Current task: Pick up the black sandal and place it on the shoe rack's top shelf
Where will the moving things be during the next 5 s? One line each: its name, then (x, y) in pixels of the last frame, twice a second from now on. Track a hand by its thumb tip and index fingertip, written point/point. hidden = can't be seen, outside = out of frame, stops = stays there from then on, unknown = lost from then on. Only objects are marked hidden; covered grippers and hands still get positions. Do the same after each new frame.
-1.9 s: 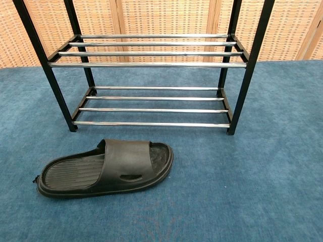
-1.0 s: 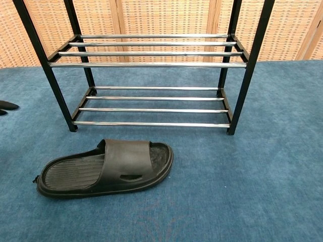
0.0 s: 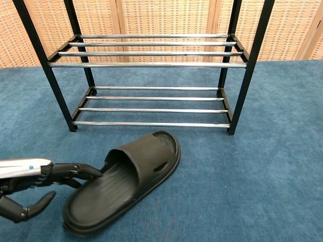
black sandal: (123, 183) (148, 185) (149, 186) (149, 186) (149, 186) (150, 185) (148, 188) (147, 188) (147, 188) (143, 188) (132, 182)
silver and black robot hand: (56, 192)/(102, 174) (79, 202)/(130, 183) (45, 196)/(111, 157) (78, 196)/(149, 184) (110, 204)/(185, 214) (120, 223)/(194, 239) (110, 210)/(184, 223) (101, 206)/(173, 221) (103, 219)/(174, 237) (108, 224)/(173, 239) (98, 216)/(158, 231)

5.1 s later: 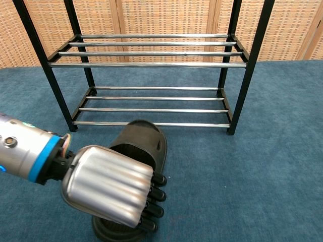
black sandal: (130, 181) (119, 170) (86, 154) (71, 112) (94, 60) (108, 40) (106, 38) (102, 38) (105, 44) stops
silver and black robot hand: (97, 214)/(155, 229) (76, 215)/(142, 226) (30, 214)/(103, 213) (9, 160)/(101, 164) (50, 93)/(119, 100) (74, 67)/(131, 73) (75, 65)/(128, 69) (71, 65)/(123, 70) (70, 64)/(135, 63) (66, 67)/(121, 57) (14, 77)/(68, 44)

